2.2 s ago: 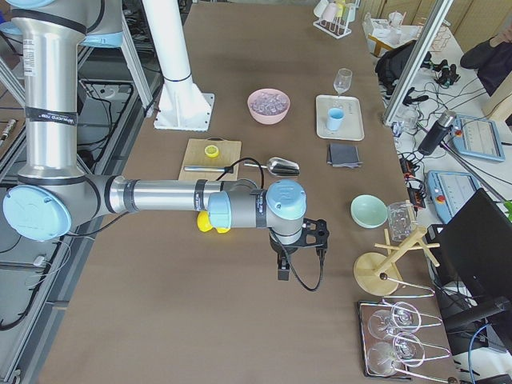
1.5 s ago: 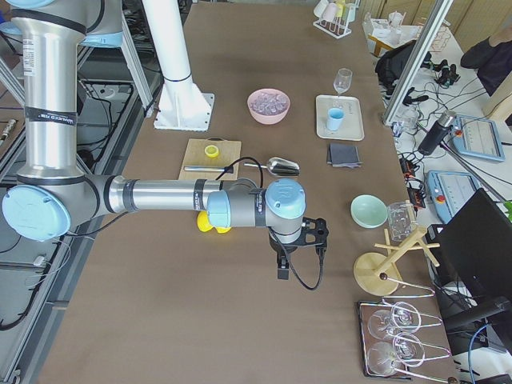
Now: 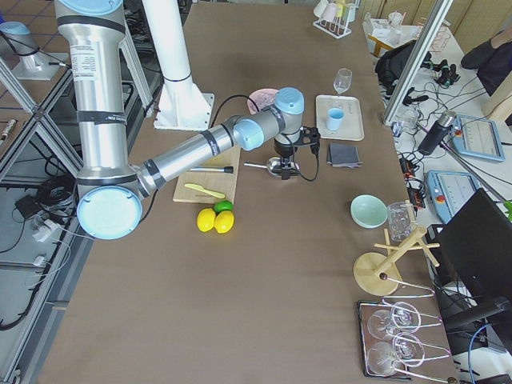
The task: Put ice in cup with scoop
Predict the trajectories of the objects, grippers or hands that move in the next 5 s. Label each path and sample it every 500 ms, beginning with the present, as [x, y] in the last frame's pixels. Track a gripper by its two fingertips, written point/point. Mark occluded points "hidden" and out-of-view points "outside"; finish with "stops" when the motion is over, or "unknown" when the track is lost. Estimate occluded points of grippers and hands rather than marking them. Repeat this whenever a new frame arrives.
metal scoop: [277, 167] [277, 167] [277, 167] [277, 167] [277, 167] [277, 167] [277, 167] [277, 167] [278, 164] [280, 160] [285, 155]
robot's left gripper: outside/[286, 5] [296, 11]/[287, 16] [297, 24]/[286, 28] [297, 37]/[283, 40] [295, 46]/[281, 49] [289, 57]/[273, 61] [280, 69]/[264, 71] [281, 75]/[265, 76] [284, 82]/[268, 83] [285, 85]/[269, 86] [287, 89]/[271, 89]
robot's right gripper: [284, 159]/[285, 179] [272, 148]/[270, 166] [262, 153]/[260, 169] [260, 157]/[257, 173] [256, 161]/[252, 177] [254, 160]/[250, 174] [252, 162]/[249, 174] [251, 164]/[249, 173] [249, 166]/[249, 170] [254, 161]/[255, 165] [274, 164]/[276, 167]

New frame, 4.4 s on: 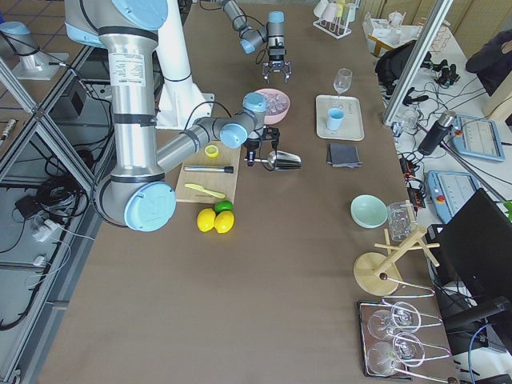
metal scoop: [279, 162] [284, 157] [289, 152] [291, 145] [282, 133] [274, 121] [267, 110] [265, 105] [262, 99] stops
robot's left gripper: [285, 84]/[268, 85] [287, 88]/[271, 88] [285, 92]/[269, 91] [284, 95]/[268, 94] [283, 96]/[266, 95] [280, 97]/[264, 96] stops
robot's right gripper: [250, 162]/[250, 165] [269, 163]/[271, 167] [276, 163]/[280, 166] [270, 157]/[274, 159] [265, 150]/[270, 152] [256, 134]/[261, 135] [253, 116]/[258, 117] [249, 104]/[254, 106] [249, 98]/[253, 100] stops

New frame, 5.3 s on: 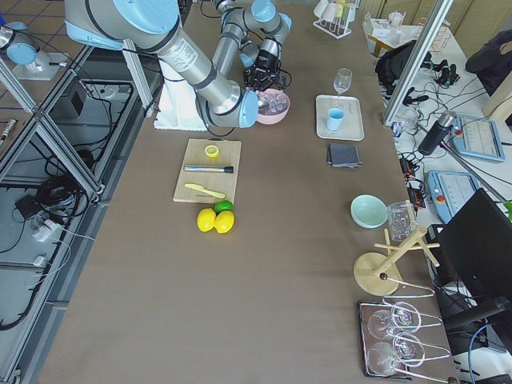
robot's right gripper: [246, 98]/[251, 100] [246, 100]/[250, 101] [246, 105]/[251, 106] [249, 109]/[253, 111] [249, 117]/[253, 118] [249, 120]/[253, 121] [249, 123]/[254, 124] [248, 125]/[253, 126] [247, 125]/[251, 126] [248, 124]/[253, 125] [255, 126]/[259, 126]

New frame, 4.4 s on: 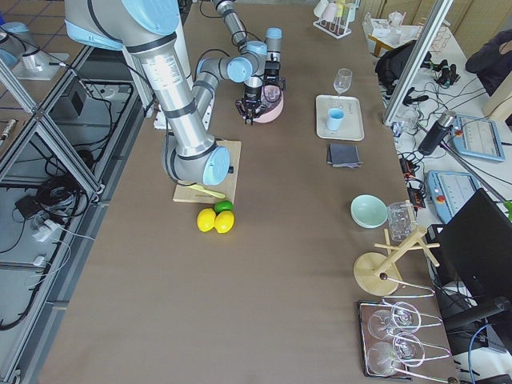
metal scoop: [266, 99] [268, 99] [270, 99] [272, 99] [277, 97] [283, 95] [291, 96] [306, 95] [314, 97] [309, 102] [306, 103]
robot's left gripper: [278, 100]/[261, 99] [278, 100]/[262, 99] [278, 101]/[261, 100] [277, 101]/[261, 101] [277, 102]/[261, 101] [278, 102]/[261, 101] [283, 97]/[267, 96] [291, 86]/[275, 87] [297, 67]/[282, 67] [300, 48]/[289, 49] [301, 36]/[291, 40]
robot's right gripper: [246, 124]/[251, 125] [253, 125]/[258, 126] [258, 126]/[262, 126] [259, 122]/[264, 123] [265, 119]/[270, 120] [274, 115]/[279, 116] [271, 118]/[275, 120] [283, 115]/[286, 118] [294, 115]/[297, 117] [280, 117]/[282, 120] [279, 108]/[280, 112]

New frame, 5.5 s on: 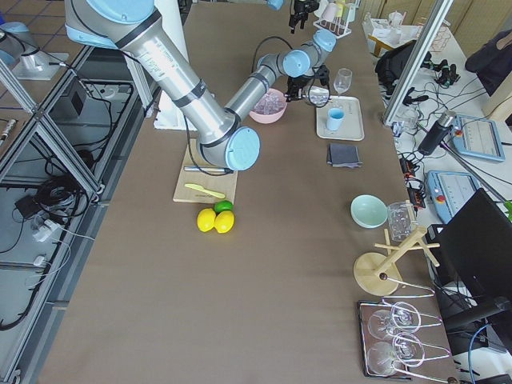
robot's left gripper: [300, 31]/[291, 35] [301, 28]/[293, 34] [301, 19]/[294, 25] [296, 10]/[291, 16] [295, 5]/[291, 12] [295, 5]/[291, 11] [295, 4]/[291, 10] [290, 3]/[286, 8] [288, 1]/[284, 7] stops
robot's right gripper: [286, 98]/[287, 101] [293, 94]/[293, 98] [293, 94]/[293, 98] [290, 89]/[290, 94] [291, 88]/[290, 93] [291, 88]/[290, 92] [291, 87]/[291, 91] [292, 86]/[291, 91] [293, 85]/[292, 89] [294, 85]/[292, 89] [292, 90]/[291, 94]

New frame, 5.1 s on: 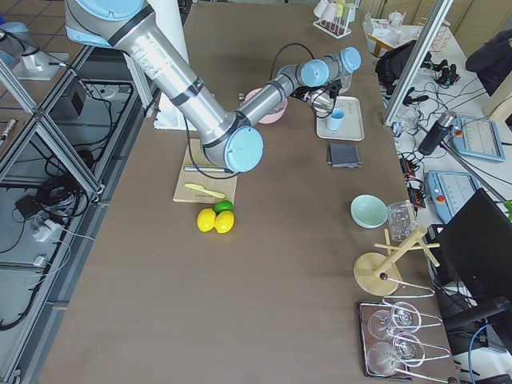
metal scoop: [318, 101] [305, 124] [295, 140] [288, 153] [281, 164] [279, 165] [277, 167] stops
robot's right gripper: [291, 91]/[291, 96] [277, 120]/[277, 124] [261, 148]/[262, 151] [256, 161]/[256, 164] [252, 162]/[252, 166] [248, 166]/[247, 169] [247, 165]/[246, 172] [248, 158]/[246, 173] [254, 156]/[253, 173] [260, 182]/[262, 201] [261, 219]/[262, 243]

